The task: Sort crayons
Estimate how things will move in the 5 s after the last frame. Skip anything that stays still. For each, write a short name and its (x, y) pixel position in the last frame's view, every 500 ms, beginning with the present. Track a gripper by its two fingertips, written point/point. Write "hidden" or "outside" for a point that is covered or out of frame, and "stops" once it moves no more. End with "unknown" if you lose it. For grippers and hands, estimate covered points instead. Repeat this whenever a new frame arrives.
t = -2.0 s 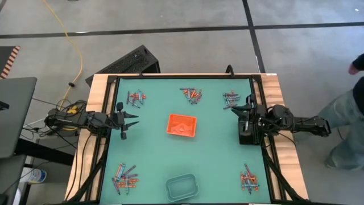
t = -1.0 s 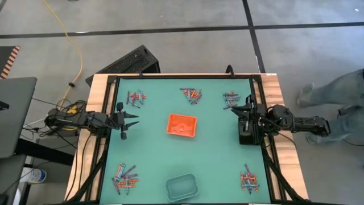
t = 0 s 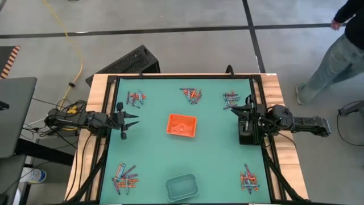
robot's right gripper: (231, 109)/(232, 107) (231, 110)/(231, 108) (230, 110)/(231, 108) (231, 108)/(231, 105) (224, 106)/(226, 98) (219, 102)/(220, 95) (222, 107)/(222, 101) (225, 109)/(224, 104) (225, 109)/(225, 107) (225, 110)/(225, 109) (218, 110)/(218, 110)

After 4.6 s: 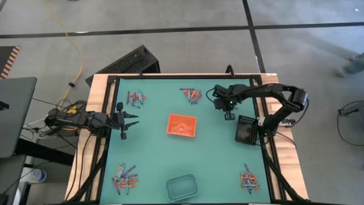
robot's right gripper: (225, 109)/(225, 109) (218, 111)/(218, 111) (230, 123)/(230, 123) (244, 131)/(244, 131) (243, 137)/(243, 137) (244, 137)/(241, 135) (240, 134)/(238, 130) (221, 140)/(219, 136) (216, 143)/(214, 138) (215, 143)/(213, 139) (219, 150)/(218, 145)

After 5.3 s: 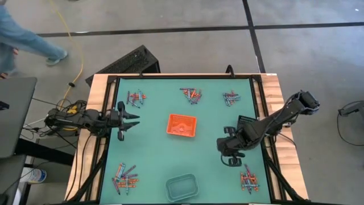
robot's left gripper: (140, 117)/(140, 122) (147, 126)/(147, 130) (151, 141)/(150, 145) (149, 146)/(148, 151) (142, 161)/(141, 165) (132, 179)/(130, 183) (128, 188)/(125, 192) (128, 191)/(125, 194) (131, 189)/(127, 191) (131, 191)/(129, 192) (130, 193)/(130, 193)
robot's right gripper: (225, 154)/(225, 149) (222, 157)/(222, 152) (220, 154)/(219, 149) (220, 153)/(219, 148) (218, 151)/(217, 146) (215, 152)/(214, 147) (213, 153)/(212, 148) stops

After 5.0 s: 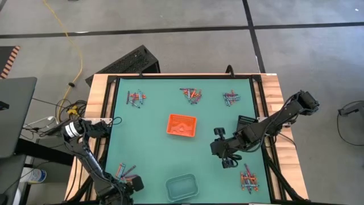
robot's left gripper: (130, 193)/(130, 193) (135, 191)/(134, 191) (163, 180)/(163, 180) (177, 176)/(177, 176) (187, 188)/(187, 188) (185, 188)/(185, 190) (184, 187)/(183, 192) (177, 167)/(175, 173) (172, 166)/(171, 172) stops
robot's right gripper: (213, 154)/(211, 149) (213, 154)/(212, 149) (215, 157)/(213, 152) (227, 162)/(226, 157) (232, 166)/(231, 161) (235, 167)/(234, 162) (246, 163)/(248, 159) (247, 168)/(250, 163) (246, 169)/(249, 165) (245, 166)/(247, 164) (243, 162)/(244, 161)

